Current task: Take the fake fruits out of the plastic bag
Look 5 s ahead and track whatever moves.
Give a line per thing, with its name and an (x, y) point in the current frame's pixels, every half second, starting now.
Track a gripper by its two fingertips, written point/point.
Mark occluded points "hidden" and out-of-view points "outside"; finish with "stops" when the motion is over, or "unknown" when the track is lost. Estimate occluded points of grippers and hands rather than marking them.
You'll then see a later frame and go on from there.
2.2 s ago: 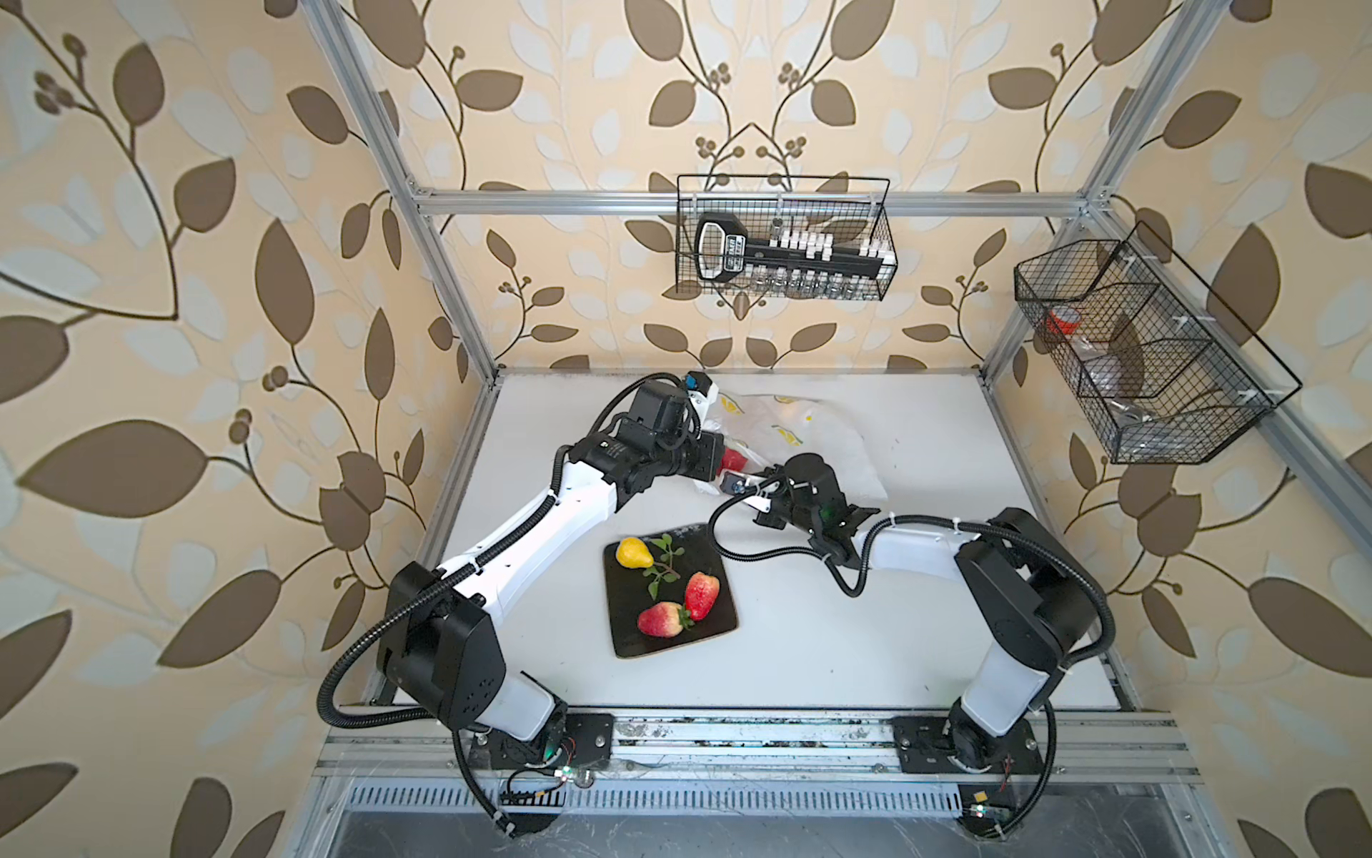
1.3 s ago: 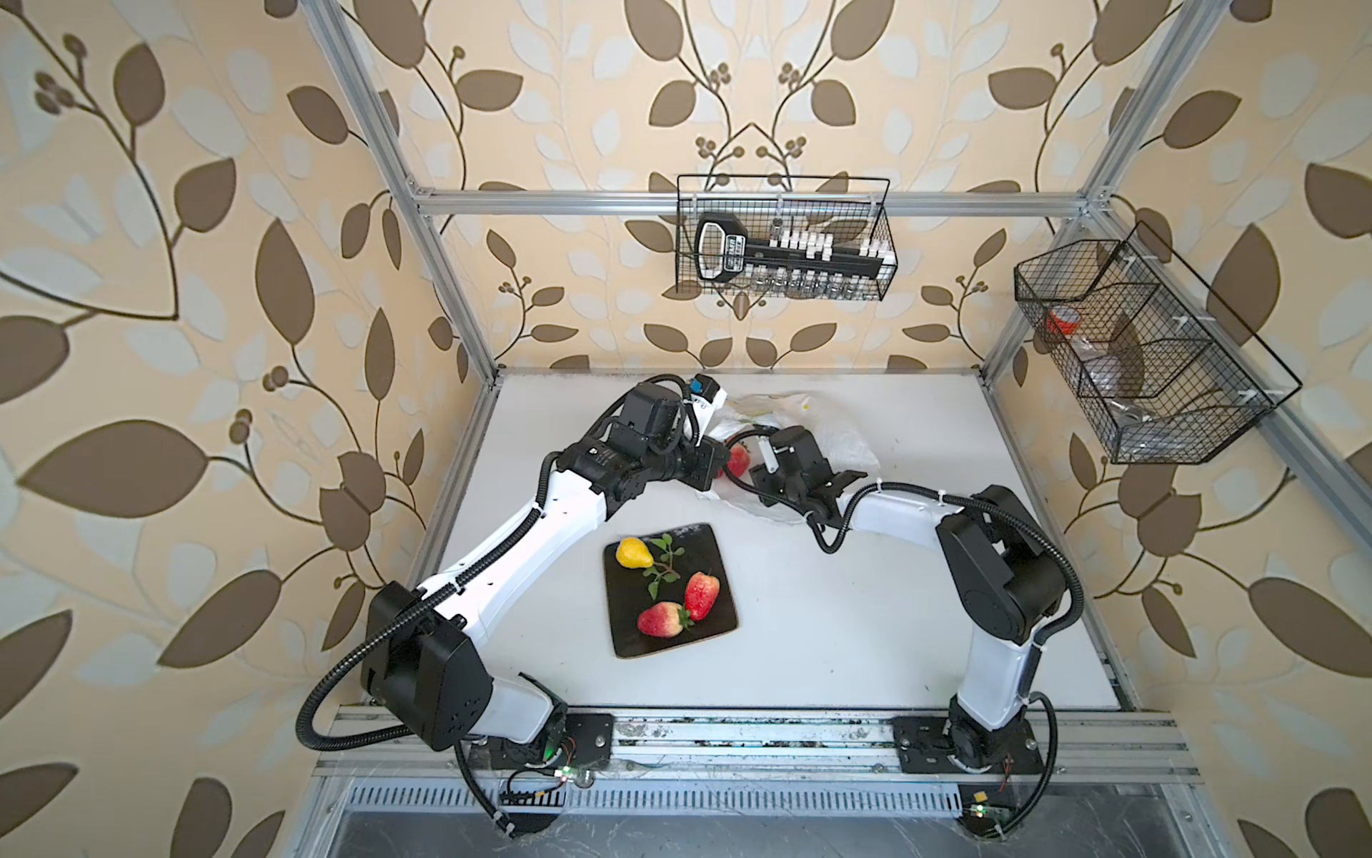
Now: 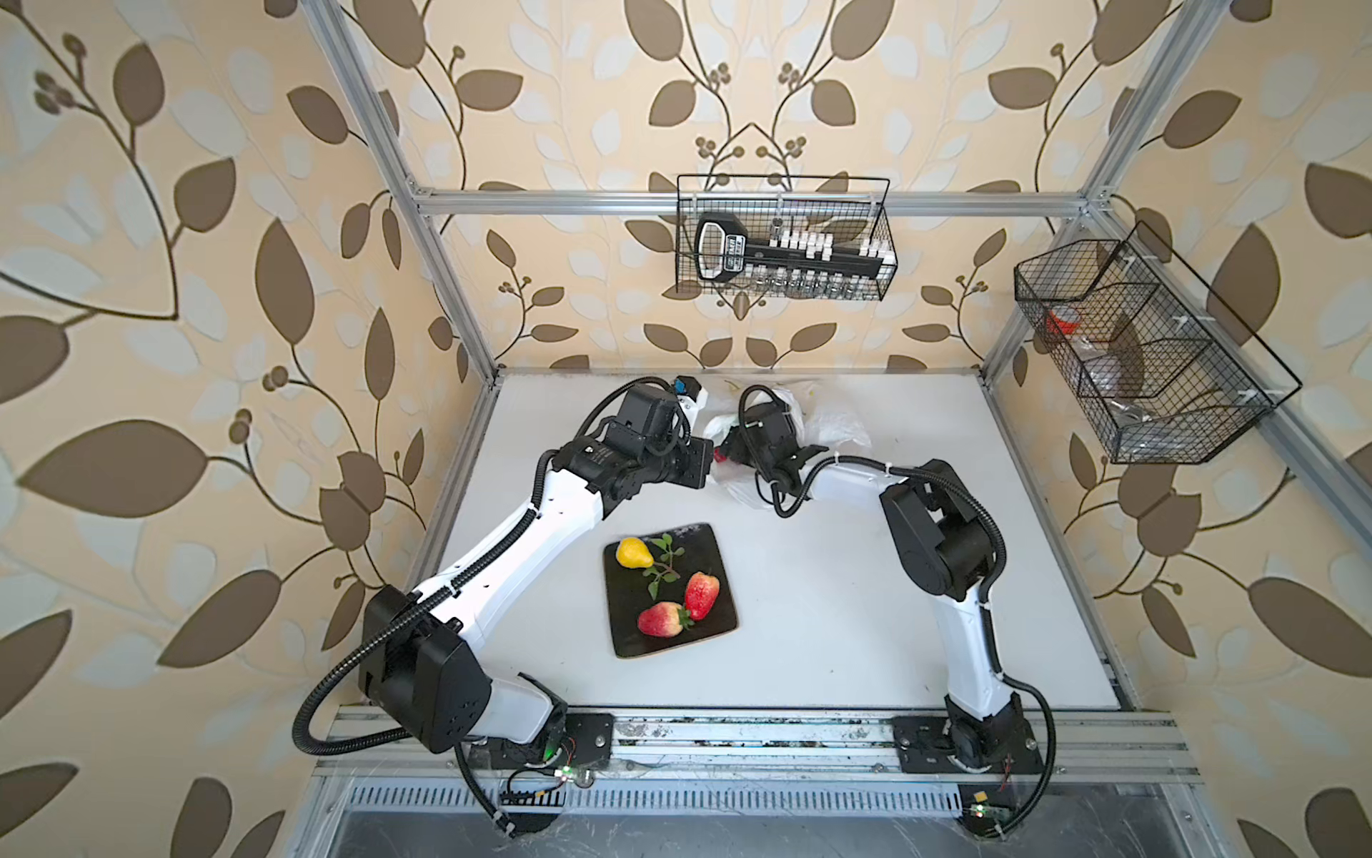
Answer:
red fake strawberry: (727, 455) (727, 455) (737, 456) (751, 468) (752, 499) (727, 527) (699, 532) hidden (692, 538) stops
right gripper: (725, 438)/(722, 463) (722, 440)/(727, 465) (729, 442)/(736, 468) (737, 451)/(751, 481) (738, 484)/(748, 515) (723, 512)/(711, 540) (693, 521)/(687, 545) (688, 526)/(682, 551) (716, 524)/(705, 550) (763, 490)/(751, 512) (762, 473)/(763, 498)

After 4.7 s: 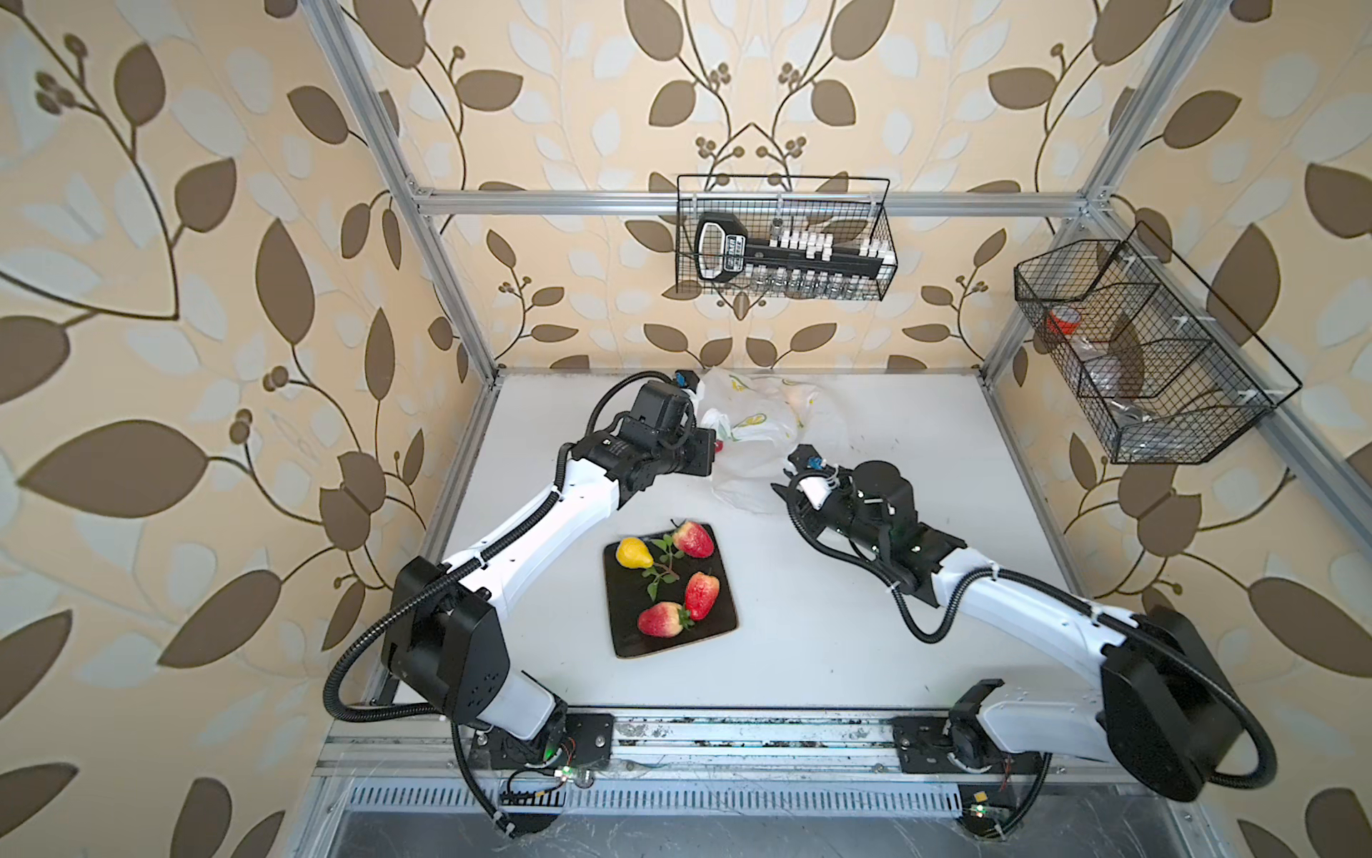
white plastic bag with lemon print: (767, 435) (765, 433) (765, 431) (764, 434) (762, 436) (752, 436) (740, 431) (745, 433) (756, 433) stops
red fake strawberry: (712, 446) (712, 446) (716, 433) (714, 440) (713, 447) hidden hidden hidden hidden (736, 478) (692, 523)
right gripper: (782, 472)/(772, 491) (748, 474)/(757, 502) (740, 446)/(748, 474) (731, 440)/(734, 467) (722, 434)/(720, 460) (710, 429)/(707, 455) (702, 427)/(700, 453) (709, 433)/(708, 458) (732, 443)/(727, 466) (734, 465)/(726, 488) (692, 510)/(686, 536)

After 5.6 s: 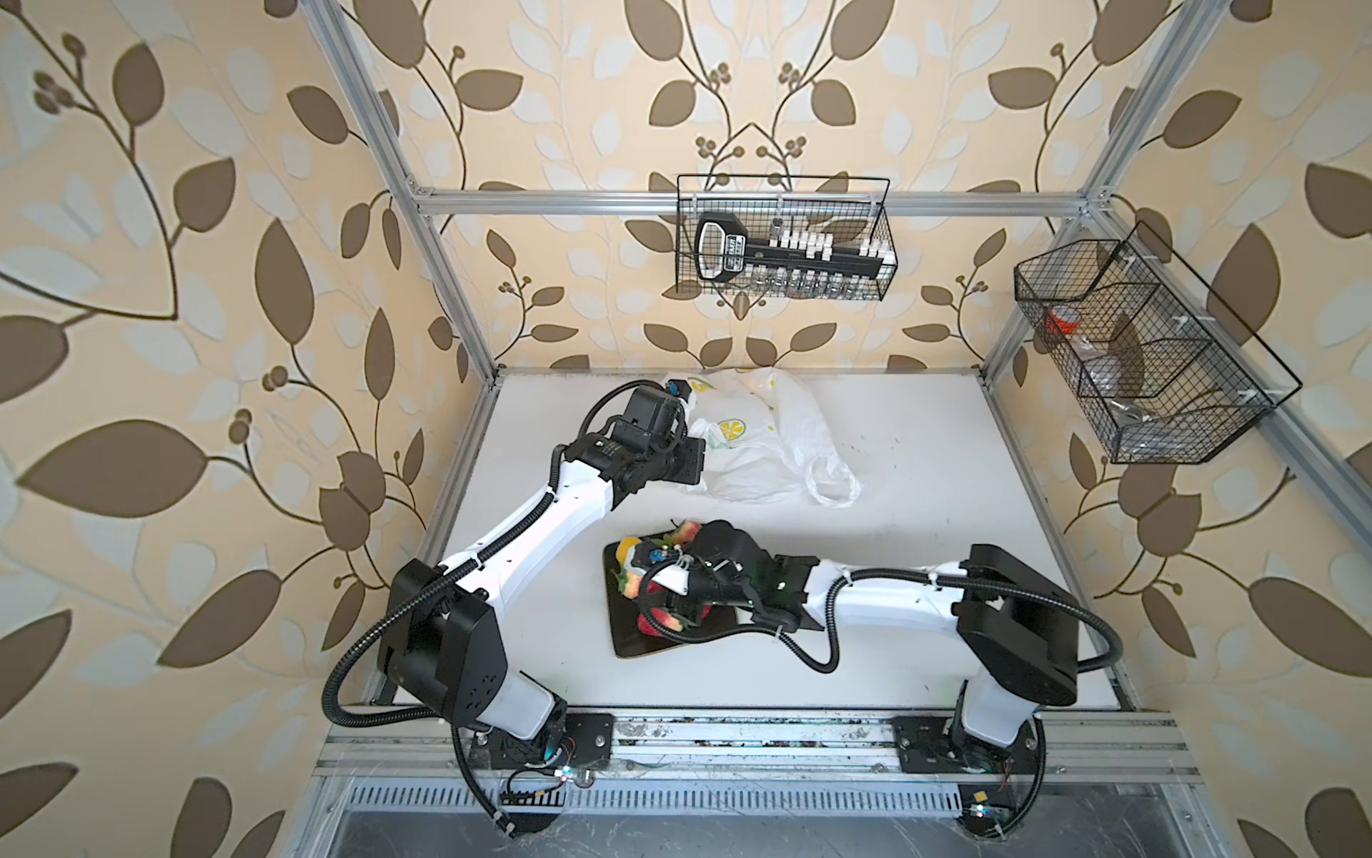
left gripper: (705, 455)/(705, 461) (703, 453)/(703, 459) (703, 453)/(703, 459) (703, 453)/(703, 459) (703, 453)/(703, 459) (703, 453)/(703, 459) (701, 455)/(701, 462) (699, 458)/(697, 467) (704, 447)/(700, 463) (711, 433)/(704, 457) (718, 418)/(707, 450)
right gripper: (639, 566)/(635, 596) (626, 571)/(622, 601) (626, 571)/(620, 605) (656, 580)/(645, 614) (746, 516)/(727, 533) (752, 472)/(749, 497) (746, 459)/(748, 486) (742, 450)/(745, 476) (750, 446)/(750, 470) (761, 443)/(758, 466) (772, 440)/(765, 461)

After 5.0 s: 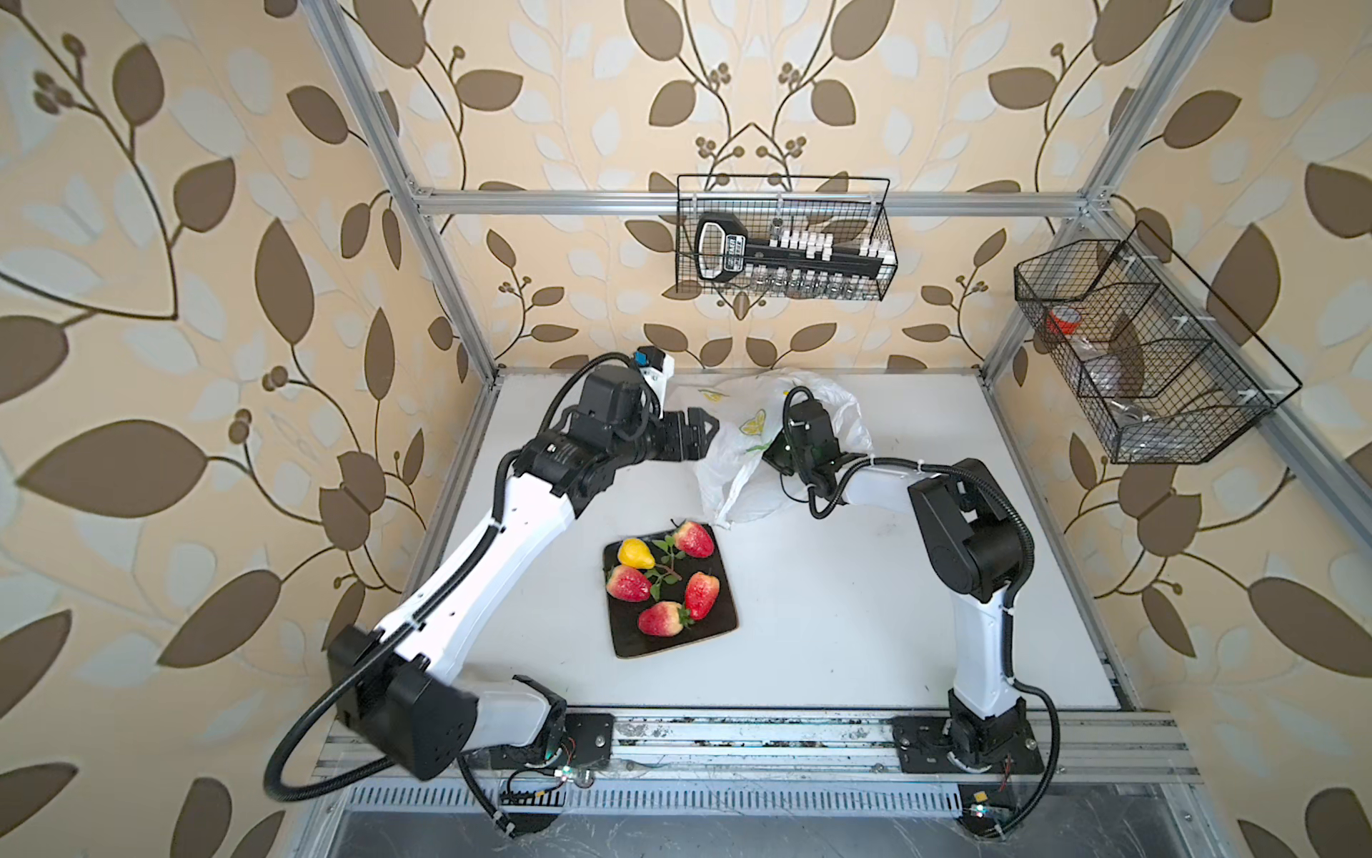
red-yellow fake apple: hidden hidden hidden hidden hidden (800, 483) hidden hidden hidden hidden (839, 477)
left gripper: (718, 418)/(707, 450) (692, 380)/(703, 401) (690, 386)/(697, 399) (699, 393)/(701, 399) (763, 384)/(763, 390) (736, 399)/(736, 405) (729, 410)/(729, 417) (725, 423)/(725, 429) (725, 424)/(725, 431) (725, 421)/(725, 428) (730, 413)/(730, 419)
right gripper: (772, 440)/(765, 461) (767, 442)/(759, 463) (767, 442)/(759, 463) (772, 444)/(763, 465) (823, 476)/(823, 508) (811, 458)/(804, 479) (806, 449)/(805, 473) (791, 444)/(793, 472) (791, 442)/(793, 468) (810, 450)/(807, 476) (845, 468)/(825, 490)

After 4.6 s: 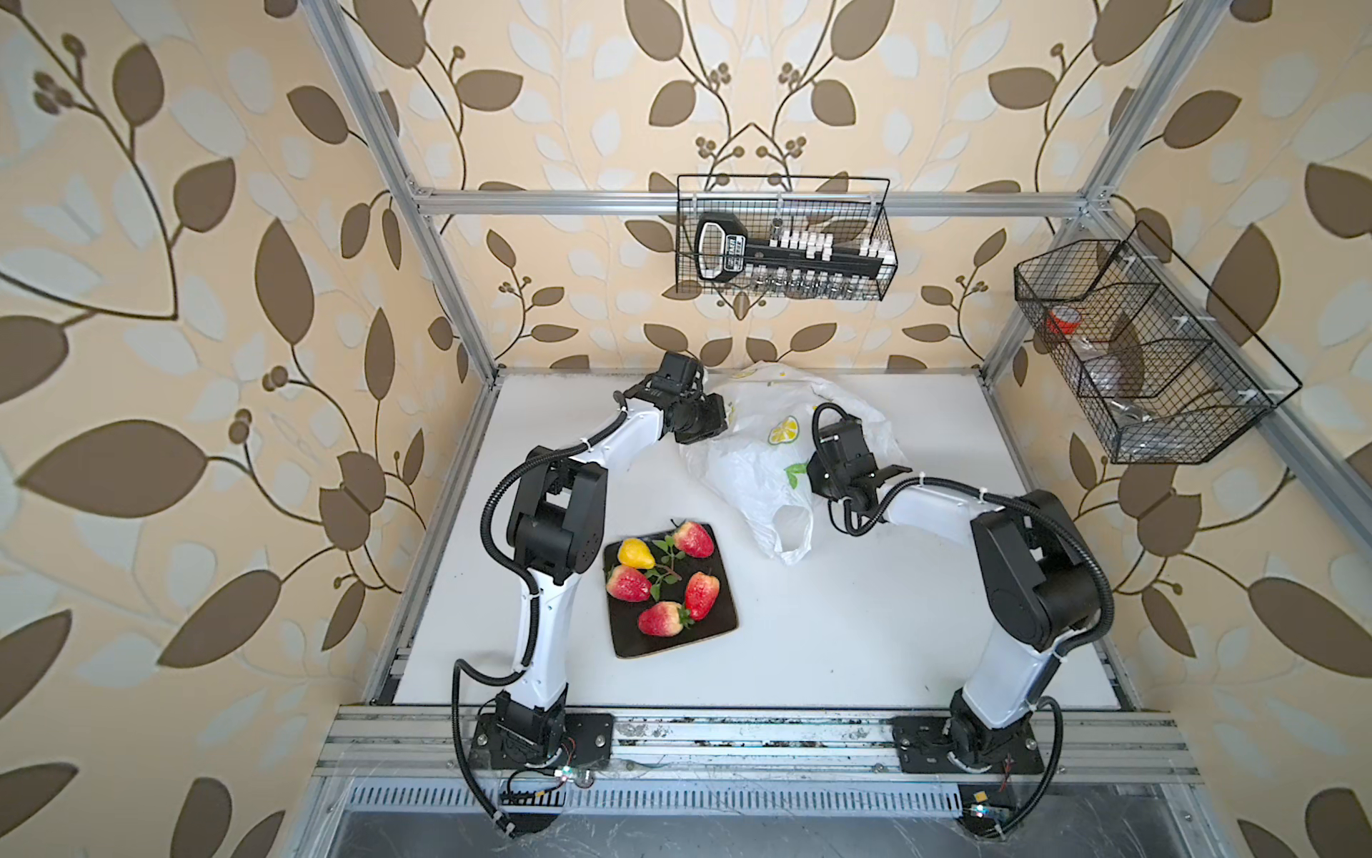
red-yellow fake apple: hidden (846, 480) (825, 498) (754, 525) (686, 568) (663, 578) (668, 584) stops
left gripper: (725, 420)/(725, 427) (731, 413)/(731, 419) (731, 401)/(732, 414) (705, 386)/(709, 412) (620, 412)/(630, 449) (591, 455)/(606, 493) (615, 449)/(627, 489) (703, 466)/(698, 509) (840, 547)/(810, 589) (837, 544)/(806, 581) (819, 534)/(810, 545)
right gripper: (815, 453)/(810, 478) (853, 473)/(832, 493) (838, 494)/(813, 514) (768, 519)/(747, 546) (689, 555)/(676, 587) (669, 562)/(657, 595) (713, 541)/(712, 576) (810, 496)/(823, 530) (871, 504)/(877, 532) (872, 506)/(878, 536) (860, 504)/(866, 528)

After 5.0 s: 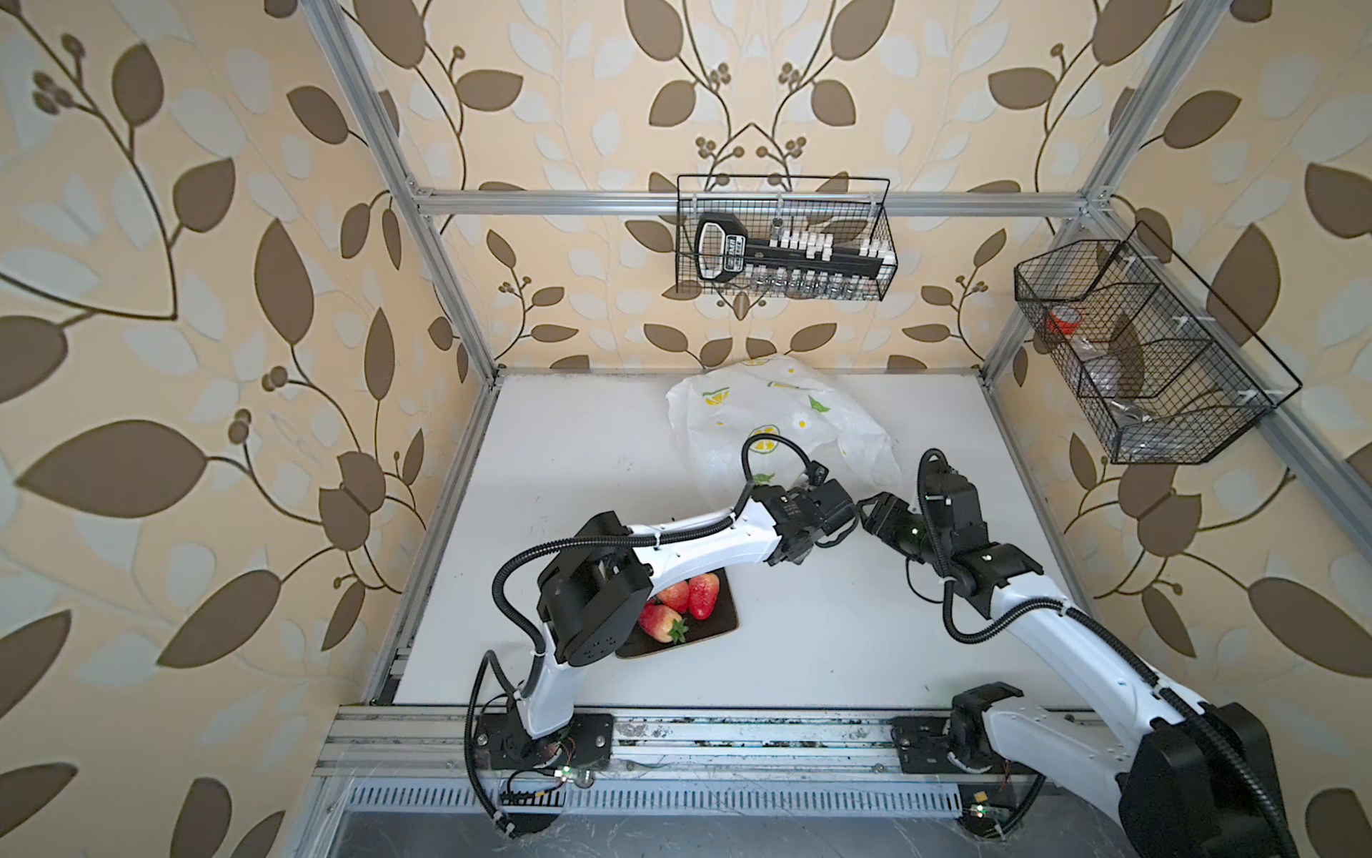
orange-yellow fake fruit: hidden hidden hidden hidden hidden hidden hidden (789, 438) (802, 446) (809, 452) (810, 457)
left gripper: (819, 534)/(810, 545) (830, 498)/(823, 506) (817, 485)/(812, 494) (793, 473)/(788, 480) (774, 466)/(770, 473) (774, 472)/(770, 478) (766, 481)/(762, 487) (769, 484)/(765, 490) (780, 486)/(775, 493) stops
right gripper: (860, 504)/(866, 528) (845, 474)/(849, 498) (819, 444)/(822, 477) (807, 449)/(812, 483) (798, 467)/(810, 499) (783, 462)/(790, 492) (780, 447)/(786, 475) (789, 428)/(790, 457) (794, 429)/(808, 456) (792, 436)/(812, 459) (787, 440)/(808, 463)

